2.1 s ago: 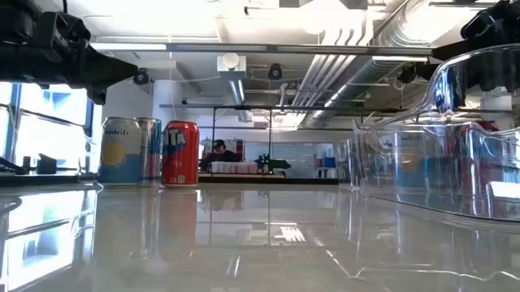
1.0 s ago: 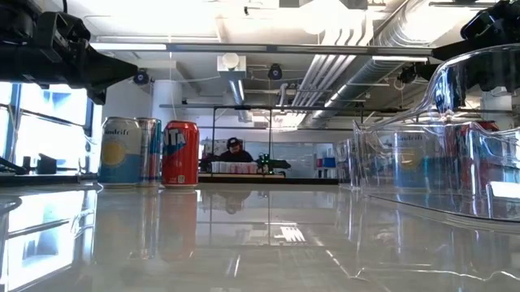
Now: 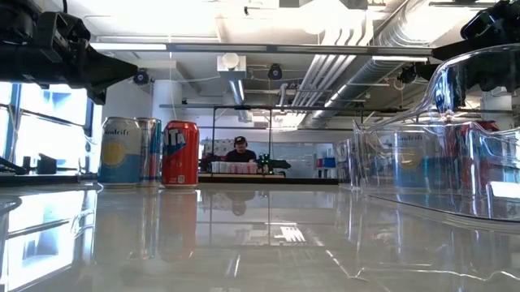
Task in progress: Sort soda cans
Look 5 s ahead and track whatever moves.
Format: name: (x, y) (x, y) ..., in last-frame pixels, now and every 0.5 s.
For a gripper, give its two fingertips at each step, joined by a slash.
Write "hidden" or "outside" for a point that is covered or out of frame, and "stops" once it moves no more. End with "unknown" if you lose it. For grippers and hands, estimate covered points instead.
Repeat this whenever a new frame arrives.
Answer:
robot's right gripper: (430, 57)/(415, 71) (430, 58)/(415, 71) outside outside outside outside outside outside outside outside outside

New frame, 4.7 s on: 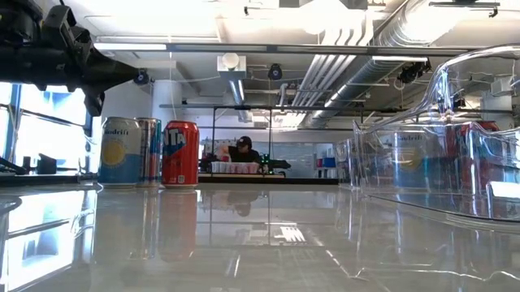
clear plastic bin: (455, 151) (455, 151) (457, 151) (458, 151) (461, 151) (465, 152) (468, 153) (470, 153) stops
robot's right gripper: outside outside outside/(518, 54) outside outside outside outside outside outside outside outside/(475, 22)

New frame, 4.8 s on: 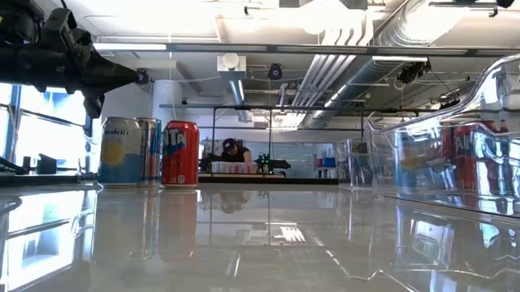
red Fanta can: (477, 156) (477, 156) (477, 156) (477, 156) (473, 155) (469, 153) (462, 123) (448, 72) (449, 30) (502, 68) (516, 94)
robot's right gripper: outside/(508, 6) (468, 48)/(455, 58) (474, 110)/(487, 104) (470, 130)/(484, 124) (475, 152)/(487, 148) (474, 148)/(483, 144) (499, 129)/(505, 127) (449, 50)/(453, 64) outside/(454, 34) outside/(502, 74) outside/(517, 94)

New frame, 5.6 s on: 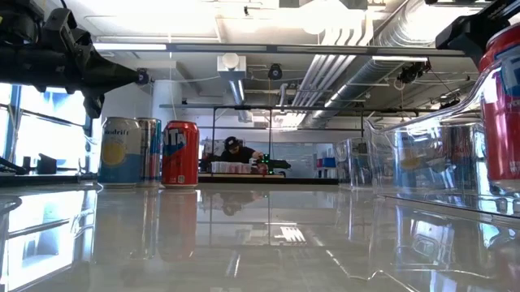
red Fanta can: (515, 109) (516, 114) (518, 124) stops
robot's left gripper: (139, 76)/(139, 76) (139, 76)/(139, 76) (139, 76)/(139, 76) (139, 76)/(139, 76) (139, 76)/(139, 76) (141, 78)/(141, 78) outside outside (212, 64)/(214, 57) (190, 124)/(191, 124) (190, 131)/(191, 134)
robot's right gripper: outside/(510, 104) outside/(512, 104) outside/(505, 104) outside/(485, 65) outside outside outside outside outside stops

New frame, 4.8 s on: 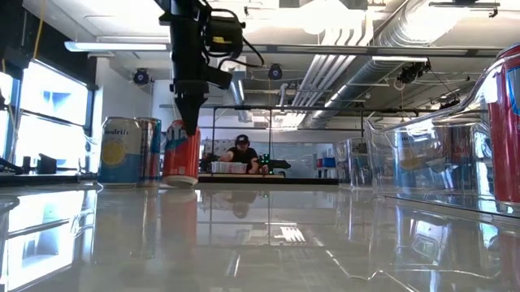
red Fanta can: (182, 153) (180, 154) (178, 155) (178, 155) (177, 154) (175, 154) (173, 154) (195, 141) (253, 132) (286, 143) (298, 144)
robot's left gripper: (189, 133)/(190, 138) (195, 122)/(195, 123) (184, 129)/(187, 131) (186, 127)/(190, 129) (181, 128)/(187, 128) (175, 137)/(183, 137) (175, 135)/(181, 136) (196, 121)/(205, 114) (245, 110)/(258, 95) (287, 121)/(301, 113) (303, 122)/(321, 112)

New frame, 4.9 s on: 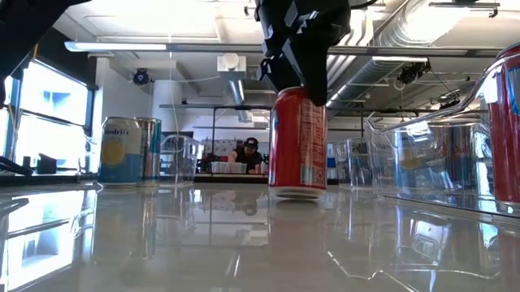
red Fanta can: (298, 144) (297, 144) (296, 145) (299, 145) (315, 145) (315, 145) (317, 142) (377, 74) (474, 52) (497, 123) (502, 135)
robot's left gripper: (302, 122)/(320, 113) (298, 119)/(319, 106) (257, 60)/(267, 48) (258, 118)/(260, 115) (278, 119)/(281, 109) (281, 108)/(289, 98) (287, 102)/(298, 90) (276, 80)/(290, 67) (279, 78)/(293, 64) stops
robot's right gripper: outside outside outside/(370, 13) (311, 61)/(316, 84) (288, 90)/(302, 106) (298, 83)/(310, 98) (298, 119)/(308, 126) (345, 17)/(341, 42) (466, 20)/(448, 45) (493, 90)/(475, 107) (505, 92)/(481, 111)

